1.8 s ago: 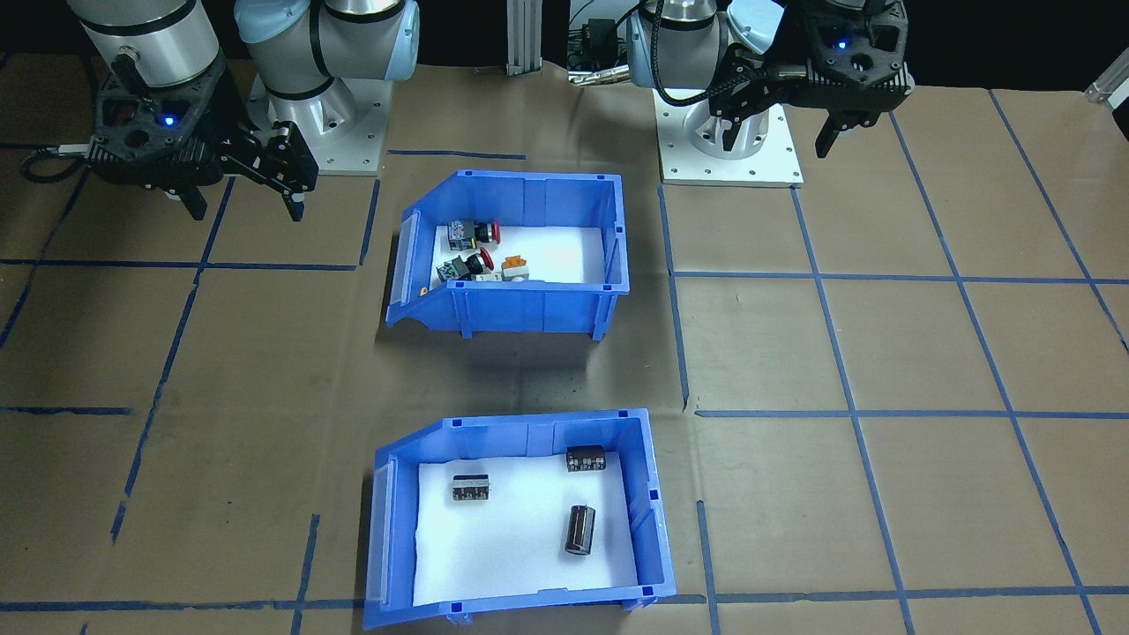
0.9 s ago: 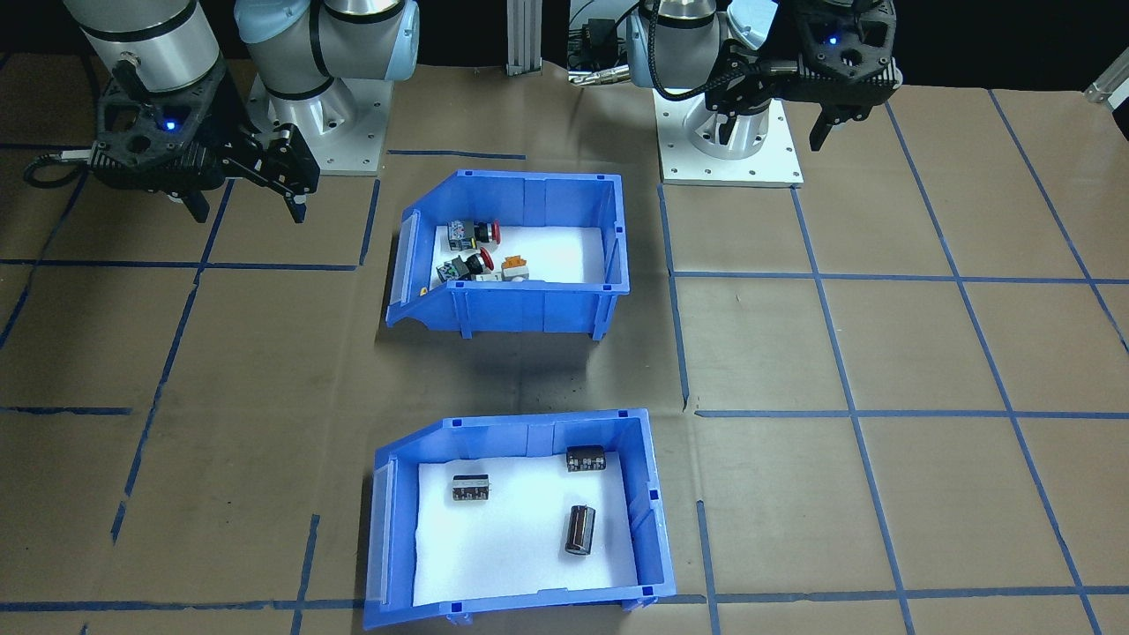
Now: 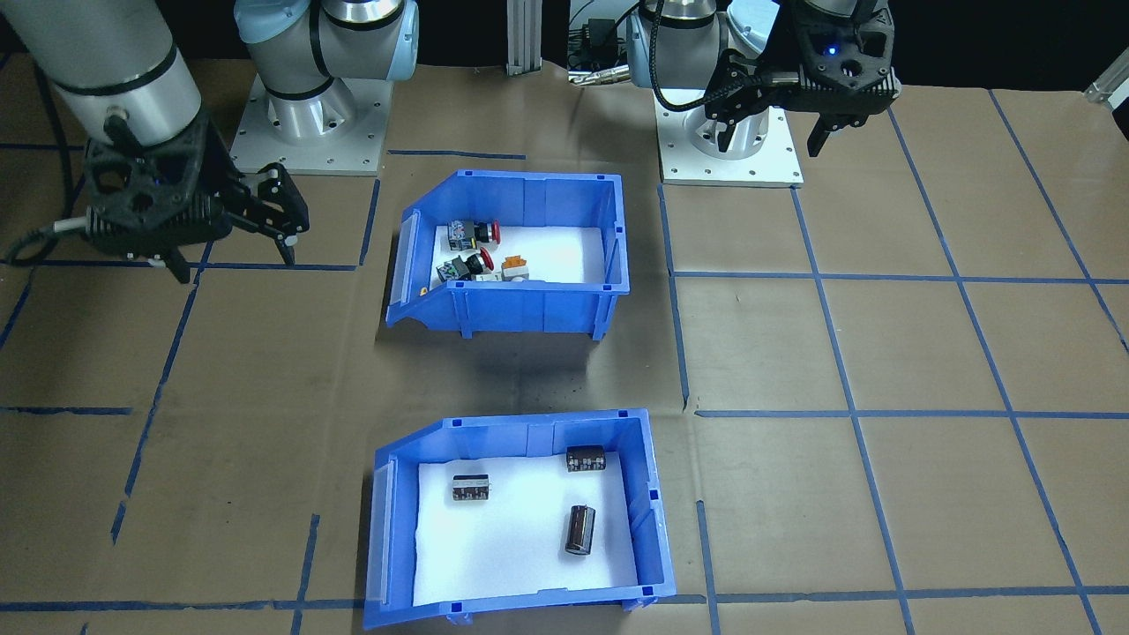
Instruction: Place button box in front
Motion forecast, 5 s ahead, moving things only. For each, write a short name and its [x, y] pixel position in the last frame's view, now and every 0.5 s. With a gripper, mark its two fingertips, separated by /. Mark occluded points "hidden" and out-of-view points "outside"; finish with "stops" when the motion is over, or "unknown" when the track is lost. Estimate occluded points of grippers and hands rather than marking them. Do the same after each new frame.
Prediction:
blue bin with buttons: [512, 252] [512, 252] [512, 252] [512, 252] [512, 252] [512, 252] [512, 252] [512, 252] [542, 258] [573, 271] [606, 364]
blue bin with black capacitors: [519, 515] [519, 515] [519, 515] [519, 515] [519, 515] [519, 515] [519, 515] [519, 515] [456, 524] [388, 530] [274, 496]
left gripper: [183, 282]/[289, 265] [283, 366]/[359, 349] [383, 449]/[429, 433] [468, 504]/[490, 488] [517, 490]/[531, 474] [558, 479]/[565, 462] [552, 486]/[559, 464] [552, 475]/[556, 466] [496, 479]/[500, 469] [432, 480]/[437, 469] [297, 437]/[305, 428]
right gripper: [722, 150]/[812, 155] [701, 161]/[777, 155] [680, 172]/[742, 155] [652, 180]/[699, 156] [609, 180]/[635, 159] [569, 182]/[578, 164] [551, 196]/[558, 177] [537, 204]/[540, 195] [554, 208]/[557, 199] [574, 219]/[577, 210] [620, 305]/[624, 296]

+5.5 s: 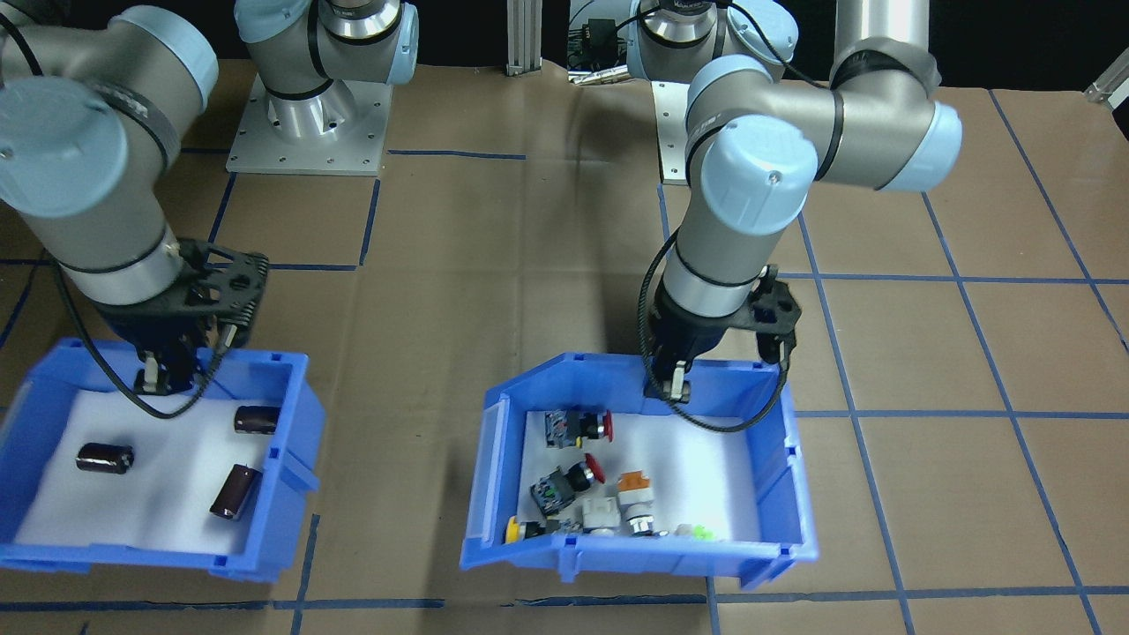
blue bin with buttons: [642, 466] [589, 490] [536, 513] [516, 519] stops
blue bin with black capacitors: [152, 459] [147, 427] [142, 396] [140, 376] [157, 358] [191, 332] [225, 306] [274, 297] [353, 288] [434, 279] [472, 276]
left gripper: [152, 392]/[162, 383] [141, 363]/[151, 354] [130, 335]/[141, 326] [129, 314]/[140, 305] [151, 293]/[161, 284] [188, 267]/[199, 260] [227, 243]/[238, 236] [288, 235]/[298, 229] [374, 229]/[381, 222] [461, 223]/[464, 215] [487, 215]/[490, 204]
right gripper: [670, 399]/[674, 388] [617, 429]/[621, 418] [565, 459]/[568, 449] [542, 468]/[545, 458] [572, 429]/[590, 413] [634, 358]/[682, 330] [696, 289]/[773, 252] [750, 255]/[843, 245] [761, 243]/[856, 237] [770, 231]/[866, 229] [776, 226]/[874, 226]

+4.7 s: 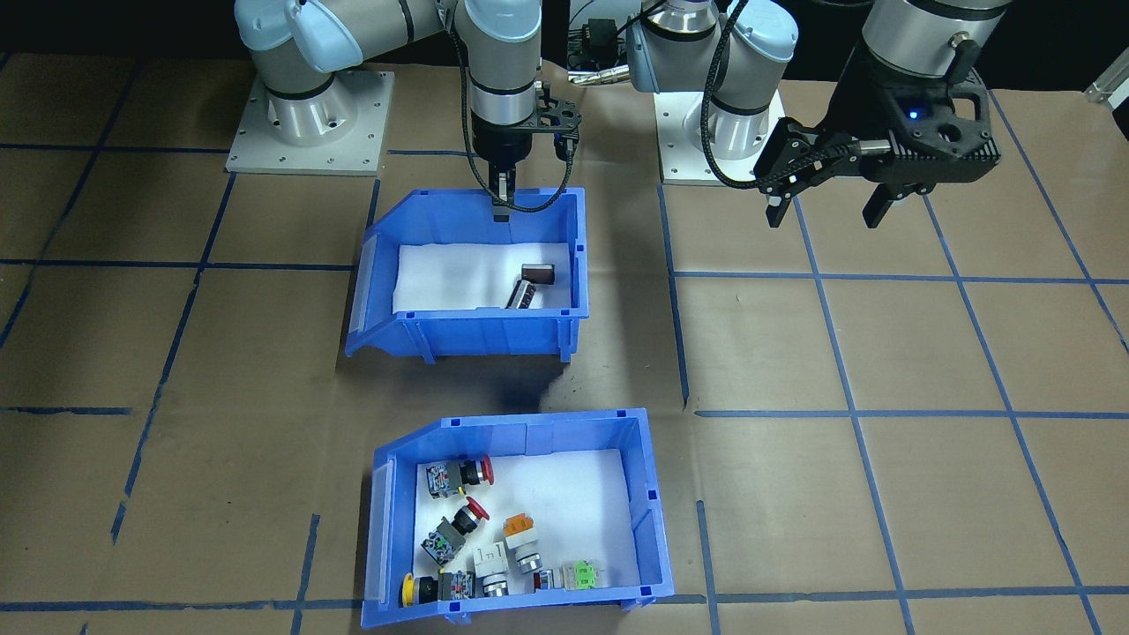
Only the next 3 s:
left gripper: [501, 220]/[503, 212] [476, 210]/[479, 197] [438, 203]/[447, 184] [294, 221]/[359, 186] [241, 218]/[325, 200] [220, 209]/[311, 217] [217, 216]/[313, 228]

